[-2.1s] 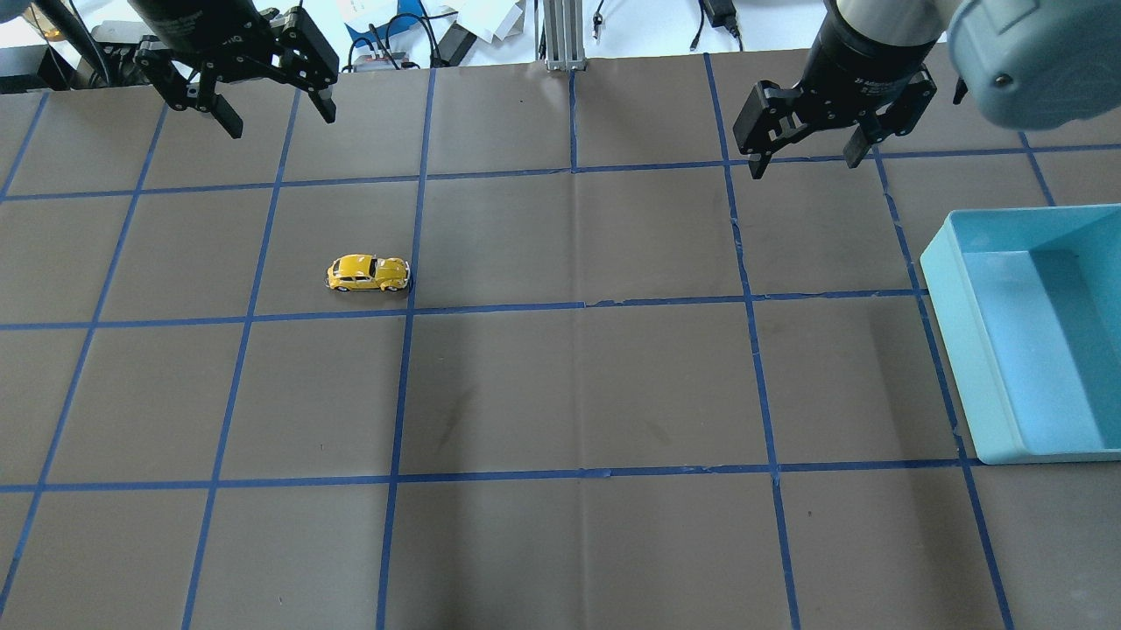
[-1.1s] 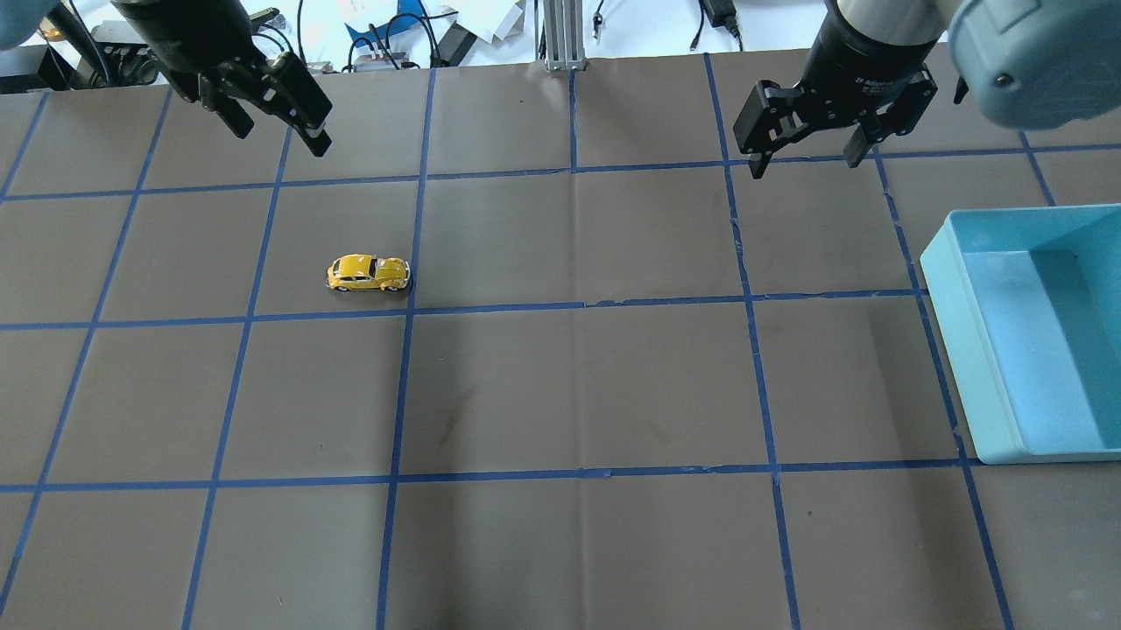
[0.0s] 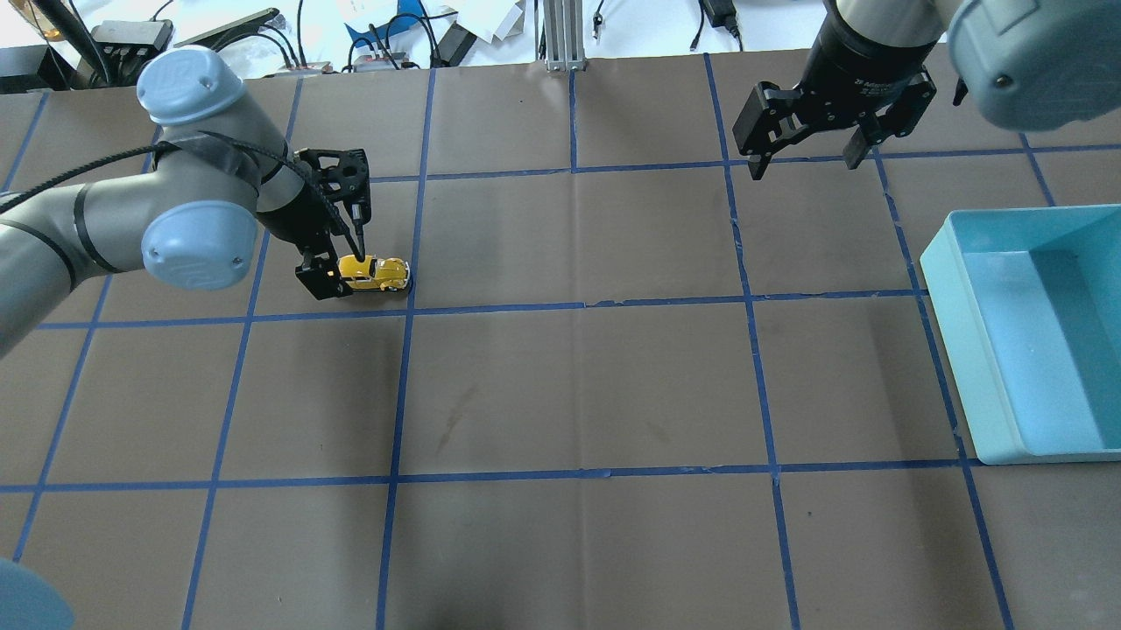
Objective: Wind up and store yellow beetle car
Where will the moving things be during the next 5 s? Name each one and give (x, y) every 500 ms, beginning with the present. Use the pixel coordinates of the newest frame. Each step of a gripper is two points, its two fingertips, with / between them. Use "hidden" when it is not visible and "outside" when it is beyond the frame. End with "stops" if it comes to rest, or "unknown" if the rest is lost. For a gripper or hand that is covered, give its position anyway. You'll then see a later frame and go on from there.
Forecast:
robot's left gripper: (343, 232)/(347, 289) (353, 231)/(344, 284) (356, 235)/(348, 286) (360, 241)/(352, 289) (361, 245)/(354, 285) (359, 251)/(355, 274) stops

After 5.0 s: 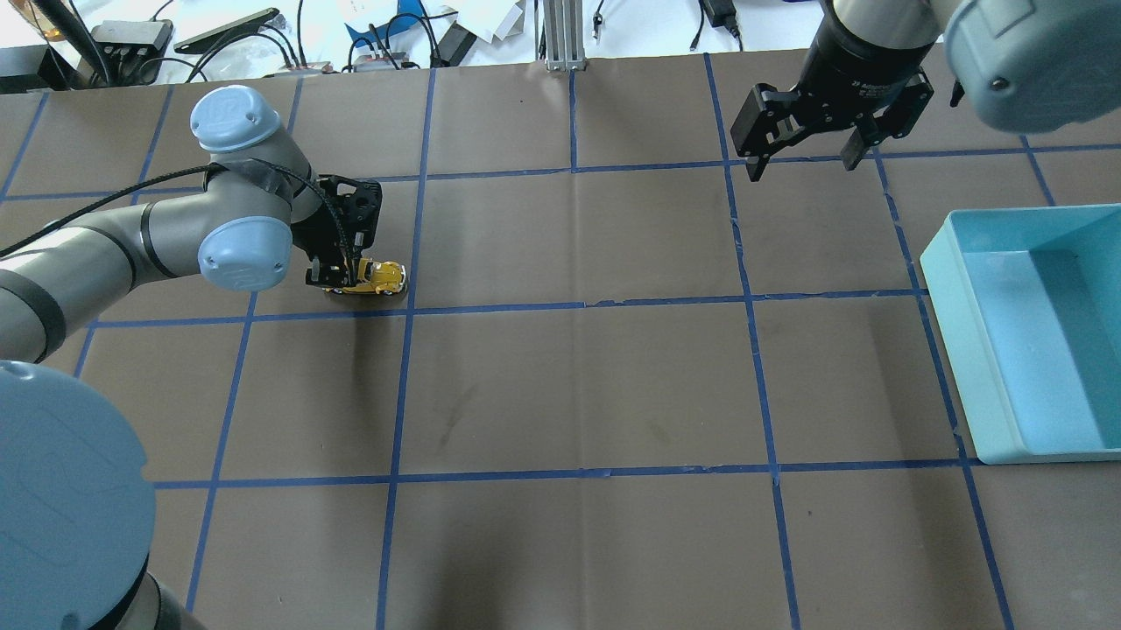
yellow beetle toy car: (364, 277) (355, 277) (349, 277) (343, 278) (338, 278) (334, 279) (331, 280) (325, 280) (319, 281) (313, 281) (310, 282)
robot's left gripper: (355, 257)/(351, 281) (346, 257)/(342, 280) (341, 257)/(337, 280) (335, 259)/(331, 282) (328, 261)/(323, 284) (323, 262)/(318, 285) (322, 261)/(317, 285) (312, 264)/(307, 287) (306, 264)/(301, 287) stops

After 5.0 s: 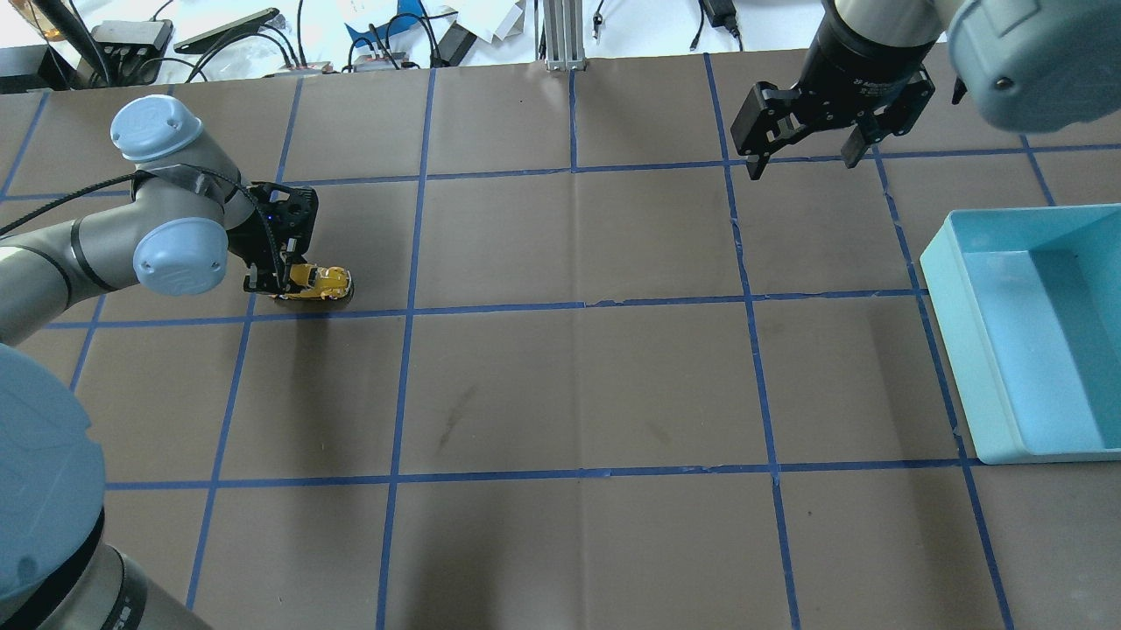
yellow beetle toy car: (310, 282) (309, 282) (303, 283) (301, 283) (314, 285) (332, 286) (353, 287) (375, 289) (409, 291) (443, 292) (472, 293)
robot's left gripper: (301, 265)/(296, 289) (301, 266)/(296, 289) (294, 267)/(289, 290) (291, 267)/(287, 290) (289, 254)/(280, 298) (270, 226)/(264, 278) (260, 175)/(282, 226) (243, 163)/(314, 187) (232, 165)/(319, 159) stops

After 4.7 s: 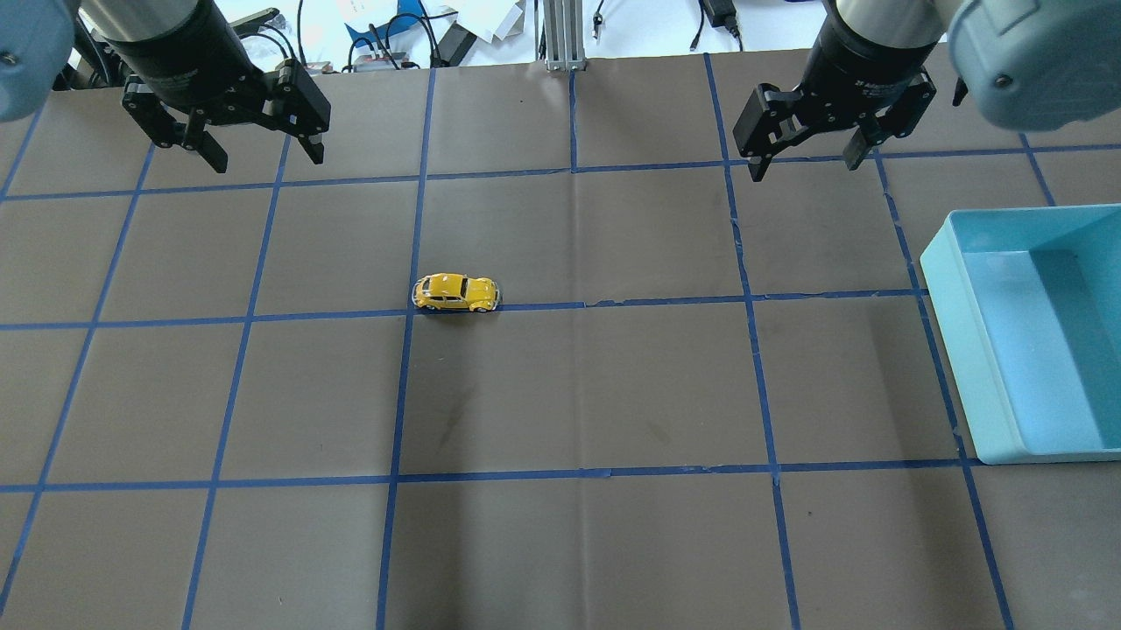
yellow beetle toy car: (455, 292) (485, 294) (503, 296) (507, 296) stops
robot's right gripper: (757, 173)/(844, 163) (757, 174)/(844, 164) (757, 173)/(844, 164) (756, 175)/(843, 165) (756, 175)/(843, 165) (742, 174)/(828, 163) (617, 183)/(689, 154) (553, 227)/(602, 181) (518, 260)/(548, 206) (501, 287)/(524, 233) (500, 302)/(523, 249)

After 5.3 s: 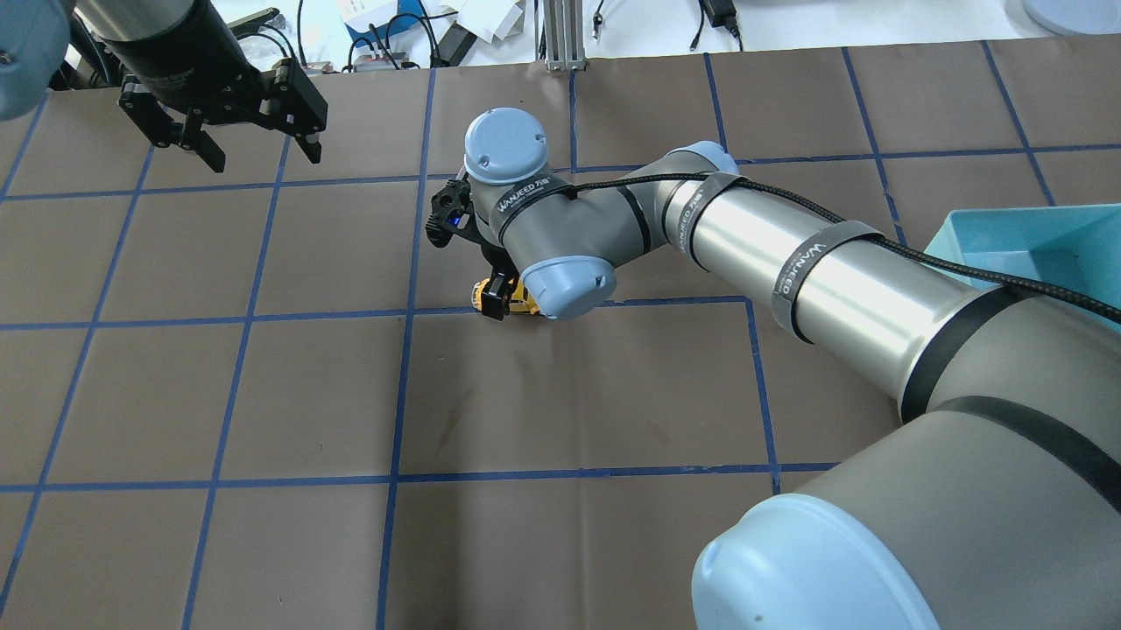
yellow beetle toy car: (515, 296) (515, 296) (516, 295) (517, 288) (550, 242) (621, 184) (755, 153) (882, 164) (967, 216) (1052, 268) (1088, 303)
robot's right gripper: (502, 308)/(525, 256) (503, 314)/(526, 263) (504, 308)/(522, 267) (507, 298)/(518, 271) (524, 252)/(536, 224) (604, 188)/(621, 158) (735, 151)/(760, 125) (886, 150)/(920, 132) (1001, 207)/(1039, 195) (1059, 266)/(1100, 258) (1080, 305)/outside

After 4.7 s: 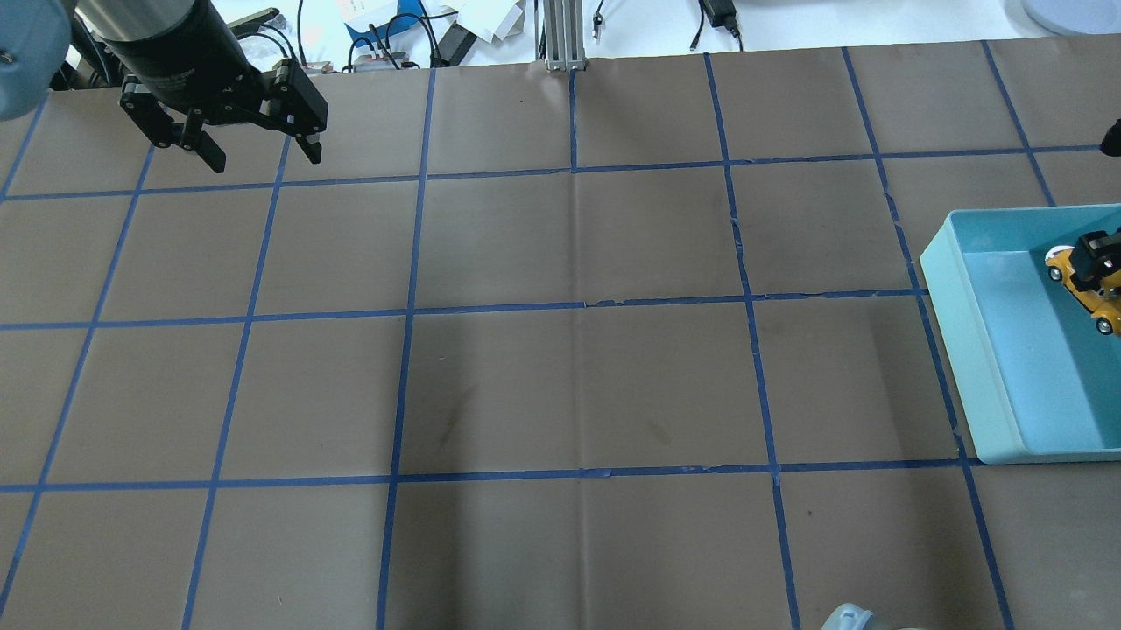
yellow beetle toy car: (1089, 290) (1087, 314) (1084, 337) (1073, 348) (1076, 364) (1079, 374) (1067, 381) (1059, 386) stops
robot's right gripper: (1077, 281)/(1119, 274) (1068, 321)/(1109, 315) (1065, 338)/(1106, 335) (1057, 338)/(1096, 337) (1061, 352)/(1099, 353) (1062, 362)/(1100, 364) (1057, 366)/(1095, 368) (1051, 362)/(1113, 365) (1061, 327)/outside (1009, 252)/(1095, 251) (880, 189)/(970, 189)

